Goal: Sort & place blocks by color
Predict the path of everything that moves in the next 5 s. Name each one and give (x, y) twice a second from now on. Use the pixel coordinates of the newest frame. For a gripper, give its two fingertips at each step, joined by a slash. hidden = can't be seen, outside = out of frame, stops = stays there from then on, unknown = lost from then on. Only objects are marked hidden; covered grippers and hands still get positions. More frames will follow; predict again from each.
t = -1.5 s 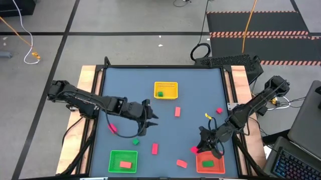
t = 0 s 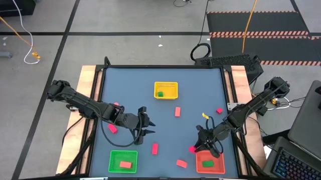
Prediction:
pink-red rectangular block: (194, 150) (191, 144) (188, 138) (179, 111) (170, 92) (170, 86) (169, 88) (168, 89) hidden hidden hidden
robot's left gripper: (155, 126)/(155, 132) (157, 122)/(157, 128) (160, 102)/(162, 107) (158, 89)/(161, 93) (160, 85)/(162, 90) (156, 85)/(158, 91) (152, 89)/(153, 95) (151, 90)/(153, 95) (144, 92)/(146, 98) (138, 91)/(140, 97) (138, 92)/(140, 98)
robot's right gripper: (195, 151)/(194, 150) (194, 150)/(193, 148) (192, 147)/(192, 145) (177, 110)/(178, 108) (169, 92)/(170, 91) (170, 86)/(172, 85) (170, 89)/(173, 84) (162, 88)/(166, 82) (159, 93)/(161, 87) (159, 93)/(161, 87) (162, 96)/(163, 90)

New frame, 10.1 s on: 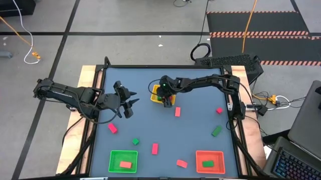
robot's right gripper: (160, 100)/(159, 94) (161, 99)/(161, 95) (162, 96)/(162, 96) (163, 95)/(164, 92) (163, 96)/(164, 92) (170, 97)/(171, 92) (173, 91)/(171, 87) (167, 90)/(167, 85) (164, 97)/(166, 93) stops

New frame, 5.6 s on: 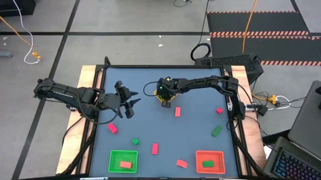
green cube: hidden (160, 97) (160, 100) (158, 100) hidden hidden hidden (185, 107) hidden hidden (202, 151)
robot's left gripper: (139, 93)/(141, 99) (138, 94)/(140, 99) (138, 94)/(140, 99) (138, 94)/(140, 99) (138, 94)/(140, 99) (138, 94)/(140, 99) (138, 94)/(140, 99) (138, 93)/(141, 99) (146, 97)/(148, 103) (157, 101)/(159, 107) (160, 102)/(162, 107)
robot's right gripper: (163, 96)/(163, 95) (163, 98)/(164, 92) (161, 102)/(161, 93) (158, 104)/(160, 96) (160, 102)/(161, 96) (163, 101)/(163, 97) (168, 97)/(168, 94) (188, 126)/(188, 121) (200, 156)/(200, 151) (206, 161)/(206, 157) (205, 162)/(206, 150)

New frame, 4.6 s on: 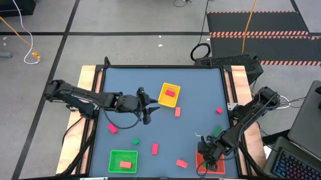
pink-red rectangular block: (170, 93) (170, 93) (170, 93) (170, 93) (170, 93) (172, 94) (173, 95) (172, 98) (167, 102) stops
yellow basket: (169, 95) (169, 95) (169, 95) (169, 95) (169, 95) (170, 95) (170, 95) (168, 98) (164, 100) stops
robot's left gripper: (158, 102)/(160, 107) (160, 102)/(162, 107) (166, 100)/(167, 105) (167, 102)/(168, 106) (164, 100)/(165, 105) (164, 104)/(164, 109) (161, 99)/(162, 103) (156, 98)/(157, 102) (153, 93)/(154, 97) (146, 101)/(148, 106) (145, 103)/(147, 107)
robot's right gripper: (206, 161)/(206, 156) (205, 162)/(205, 150) (183, 124)/(186, 112) (174, 83)/(179, 75) (171, 84)/(173, 79) (172, 86)/(175, 81) (177, 93)/(179, 88) (175, 101)/(177, 96) (172, 104)/(175, 99) (172, 102)/(175, 97) (172, 96)/(175, 91)

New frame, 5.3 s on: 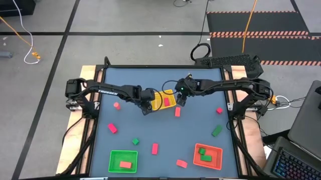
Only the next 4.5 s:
robot's left gripper: (145, 100)/(147, 104) (149, 96)/(152, 100) (151, 94)/(153, 97) (151, 94)/(153, 98) (150, 95)/(153, 99) (144, 93)/(147, 97) (143, 98)/(145, 102) (146, 101)/(148, 107) (147, 97)/(148, 102) (147, 97)/(148, 103)
robot's right gripper: (178, 95)/(180, 89) (175, 98)/(178, 93) (175, 101)/(177, 95) (175, 98)/(178, 93) (176, 99)/(179, 94) (181, 97)/(184, 92) (184, 114)/(185, 108) (181, 115)/(183, 107) (176, 115)/(182, 108) (172, 114)/(179, 109)

